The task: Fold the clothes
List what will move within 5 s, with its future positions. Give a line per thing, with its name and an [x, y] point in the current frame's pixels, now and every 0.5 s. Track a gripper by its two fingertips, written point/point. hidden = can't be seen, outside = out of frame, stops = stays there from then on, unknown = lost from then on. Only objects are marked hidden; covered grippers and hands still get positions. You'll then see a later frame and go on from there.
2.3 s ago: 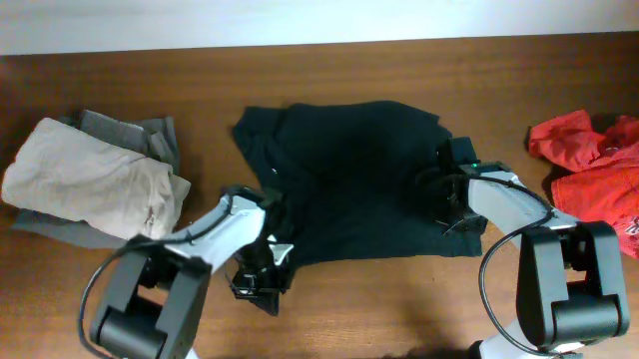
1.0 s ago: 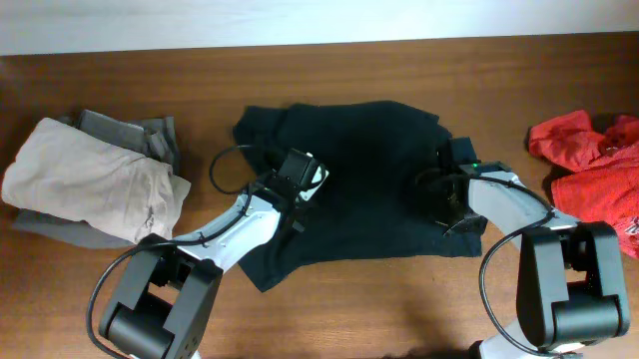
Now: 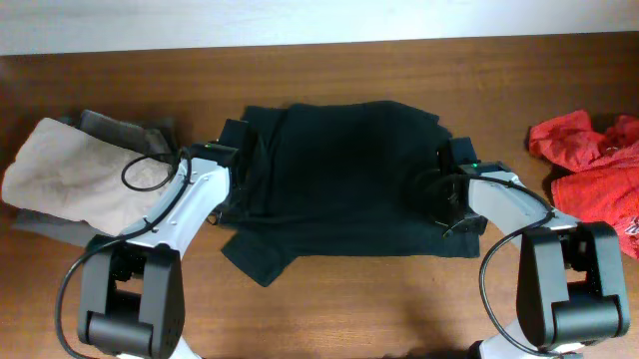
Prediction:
robot's left gripper: [212, 208]/[224, 210] [236, 160]/[258, 162] [258, 157]/[269, 159] [231, 170]/[231, 170] [185, 179]/[210, 179] [156, 141]/[196, 138] [172, 226]/[208, 223] [229, 258]/[250, 257] [246, 259]/[246, 259] [251, 310]/[251, 310] [236, 260]/[236, 260]
robot's right gripper: [455, 225]/[456, 225] [455, 226]/[455, 226] [455, 226]/[455, 226] [455, 226]/[455, 226] [455, 226]/[455, 226] [455, 205]/[463, 207] [460, 225]/[474, 229] [446, 221]/[448, 222] stops

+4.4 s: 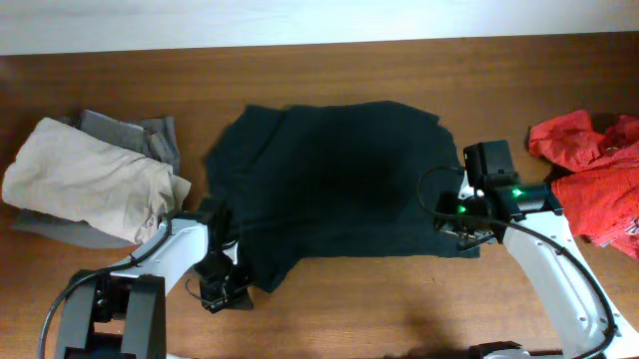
robot's left gripper: [251, 307]/[251, 307] [242, 271]/[242, 271] [231, 252]/[231, 252] [237, 280]/[237, 280] [236, 331]/[236, 331] [234, 243]/[234, 243] [241, 217]/[241, 217] [243, 217]/[243, 217] [242, 190]/[242, 190] [248, 123]/[248, 123] [258, 119]/[258, 119]
robot's right gripper: [444, 222]/[446, 222] [444, 222]/[447, 222] [444, 222]/[446, 223] [444, 222]/[446, 223] [445, 223]/[447, 224] [442, 200]/[442, 200] [431, 232]/[431, 232] [458, 254]/[458, 254] [460, 243]/[460, 243] [457, 164]/[458, 164] [421, 151]/[421, 151]

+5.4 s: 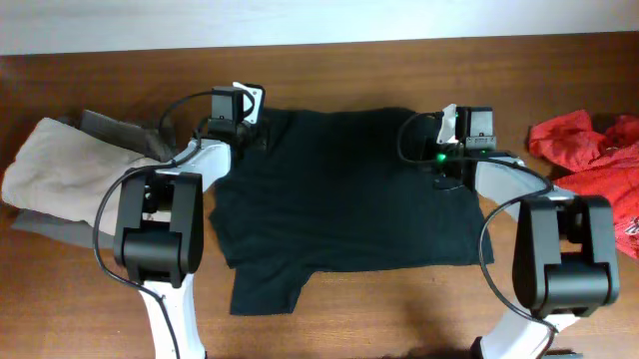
robot's left gripper: [259, 125]/[259, 125] [233, 125]/[233, 125] [218, 123]/[226, 124] [255, 133]/[258, 134] [264, 152]/[266, 153] [264, 152]/[266, 153] [264, 157]/[271, 159] [260, 149]/[268, 151] [257, 177]/[265, 180] [257, 174]/[266, 177] [235, 141]/[246, 143]
robot's right gripper: [417, 153]/[417, 153] [435, 160]/[435, 160] [436, 161]/[444, 163] [440, 116]/[446, 117] [459, 132]/[465, 135] [461, 116]/[470, 121] [445, 121]/[457, 129] [446, 120]/[446, 121] [461, 99]/[462, 99] [453, 95]/[470, 107] [462, 103]/[483, 112]

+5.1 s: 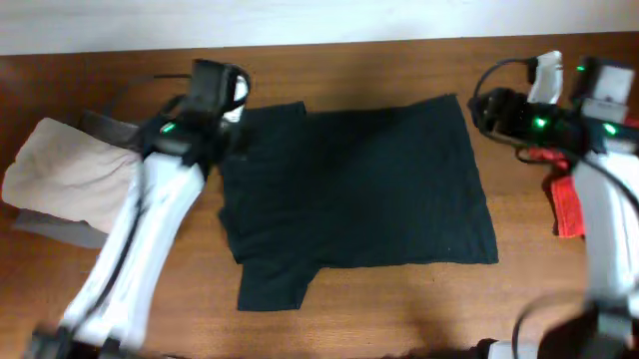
robot's left gripper: [221, 130]/[234, 132] [211, 212]/[224, 212] [249, 306]/[265, 306] [237, 318]/[274, 314] [230, 311]/[269, 299] [234, 317]/[266, 305] [236, 313]/[262, 300] [247, 304]/[247, 304] [244, 284]/[244, 284] [229, 305]/[256, 292] [239, 314]/[258, 302]
robot's right gripper: [470, 103]/[495, 111] [473, 172]/[505, 182] [479, 177]/[512, 187] stops

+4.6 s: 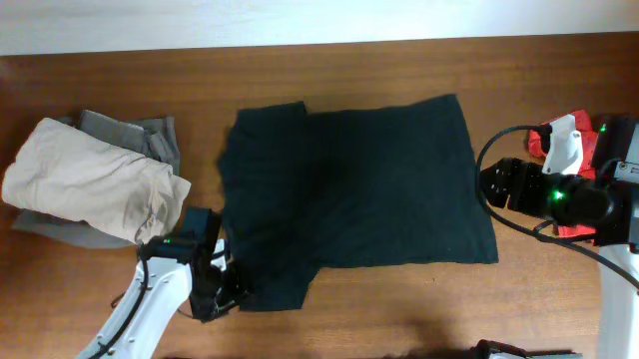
robot's left gripper: [229, 312]/[256, 298] [244, 311]/[255, 305] [252, 302]/[252, 302] [253, 244]/[253, 244] [240, 229]/[252, 223] [253, 254]/[270, 250] [256, 265]/[275, 262] [261, 269]/[274, 266] [270, 264]/[270, 264] [261, 257]/[279, 255] [261, 267]/[280, 265]

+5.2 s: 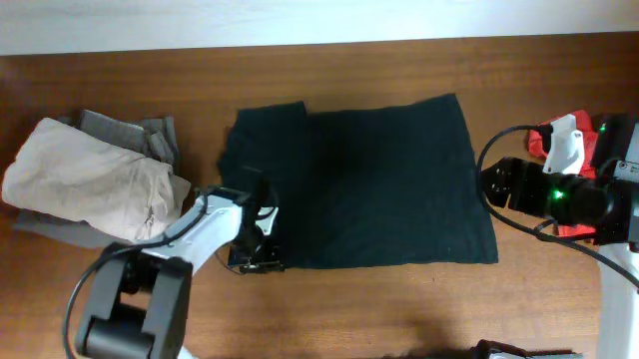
robot's left gripper: [268, 272]/[282, 271] [274, 268]/[274, 268] [281, 233]/[281, 233] [265, 226]/[287, 226] [273, 222]/[273, 222] [281, 215]/[281, 215] [279, 191]/[282, 192] [295, 218]/[296, 218] [306, 199]/[315, 204] [268, 104]/[297, 117] [242, 109]/[266, 114]
robot's right gripper: [480, 177]/[516, 187] [480, 177]/[516, 187] [480, 177]/[516, 187] [479, 177]/[517, 187] [481, 178]/[519, 188] [481, 178]/[519, 188] [481, 177]/[519, 188] [483, 178]/[522, 188] [483, 178]/[522, 189] [481, 179]/[520, 190] [464, 178]/[501, 186]

